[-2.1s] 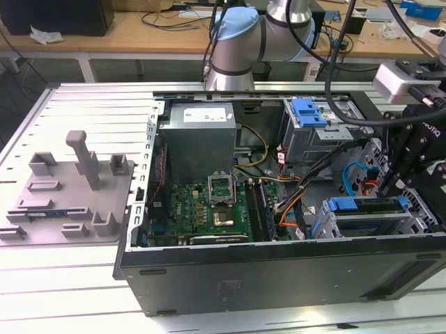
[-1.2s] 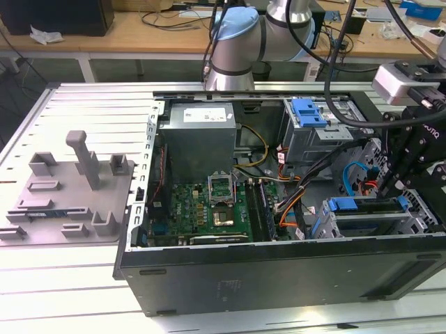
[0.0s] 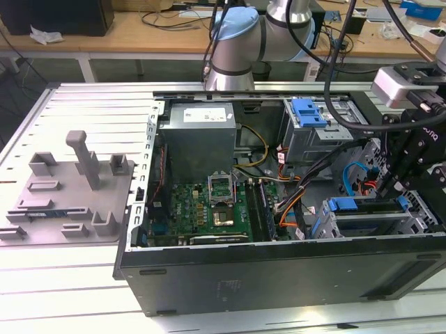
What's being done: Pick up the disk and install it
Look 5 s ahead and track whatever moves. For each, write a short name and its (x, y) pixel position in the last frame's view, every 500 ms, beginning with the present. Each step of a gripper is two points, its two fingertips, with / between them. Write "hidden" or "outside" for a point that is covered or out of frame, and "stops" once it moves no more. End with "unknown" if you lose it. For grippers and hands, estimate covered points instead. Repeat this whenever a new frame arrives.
gripper: (383, 191)/(385, 195) (383, 192)/(385, 195) (382, 192)/(385, 196) (381, 193)/(384, 197) (380, 195)/(383, 199) (382, 187)/(389, 198) (388, 179)/(396, 191) (390, 177)/(398, 188) stops

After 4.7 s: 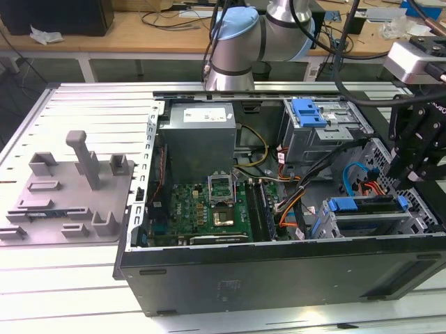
gripper: (390, 176)/(398, 187) (388, 173)/(397, 183) (385, 167)/(393, 177) (383, 164)/(391, 174) (383, 165)/(391, 175) (377, 166)/(385, 176) (371, 167)/(378, 177) (370, 169)/(377, 178) (369, 170)/(376, 180) (367, 170)/(374, 180) (368, 172)/(372, 179)

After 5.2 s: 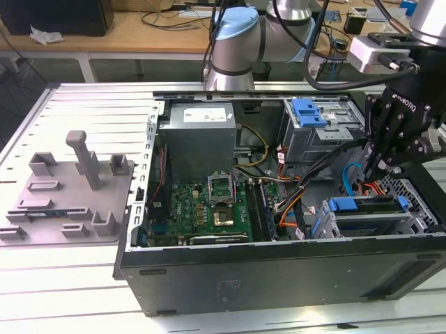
gripper: (369, 174)/(371, 177) (369, 174)/(371, 177) (373, 180)/(375, 183) (376, 184)/(378, 187) (376, 185)/(378, 189) (375, 187)/(377, 190) (374, 187)/(376, 191) stops

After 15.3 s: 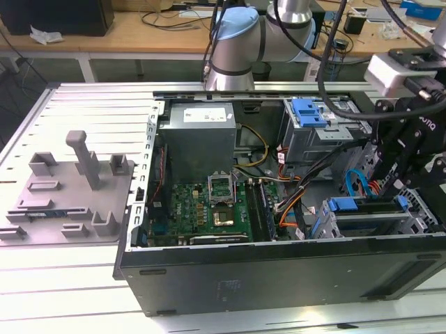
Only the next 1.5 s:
gripper: (375, 179)/(385, 193) (378, 173)/(388, 188) (379, 170)/(389, 184) (383, 177)/(383, 177)

